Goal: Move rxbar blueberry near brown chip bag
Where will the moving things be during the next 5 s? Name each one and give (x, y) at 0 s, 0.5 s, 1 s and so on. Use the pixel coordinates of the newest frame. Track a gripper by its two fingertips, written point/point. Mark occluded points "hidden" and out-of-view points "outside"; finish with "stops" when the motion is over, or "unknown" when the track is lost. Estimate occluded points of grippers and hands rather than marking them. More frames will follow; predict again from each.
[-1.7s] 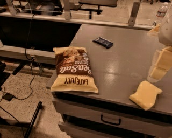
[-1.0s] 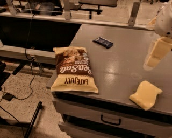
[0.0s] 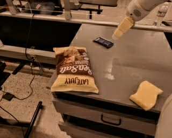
robot gripper with yellow fingers: (114, 38)/(126, 14) (114, 44)/(127, 22) (111, 48)/(124, 27) (111, 48)/(123, 28) (110, 48)/(123, 29) (109, 48)/(122, 30) (108, 47)/(121, 31) (106, 50)/(119, 34) (106, 51)/(117, 36) (105, 52)/(115, 38) (105, 50)/(112, 39)

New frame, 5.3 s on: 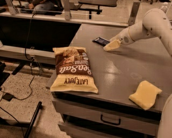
dark blue RXBAR blueberry bar: (103, 43) (102, 44) (102, 44) (103, 44) (105, 43) (106, 43) (106, 44) (107, 47) (109, 53) (110, 57) (109, 60)
robot gripper with yellow fingers: (105, 49)/(110, 41) (106, 47)/(108, 43) (106, 47)/(108, 43) (108, 47)/(110, 42) (111, 46)/(113, 41) (113, 46)/(115, 41) (114, 47)/(115, 41) (114, 50)/(116, 44) (117, 55)/(118, 49) (118, 60)/(119, 53) (117, 62)/(118, 55)

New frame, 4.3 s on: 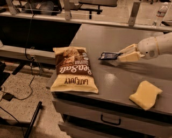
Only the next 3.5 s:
dark blue RXBAR blueberry bar: (110, 56) (109, 59) (108, 62) (107, 64) (105, 64) (104, 64) (104, 65) (105, 66)
robot gripper with yellow fingers: (119, 59)/(119, 53) (118, 61)/(118, 55) (117, 63)/(117, 57) (115, 65)/(116, 58) (114, 65)/(114, 58) (113, 65)/(113, 58) (116, 68)/(113, 55) (120, 73)/(113, 50)

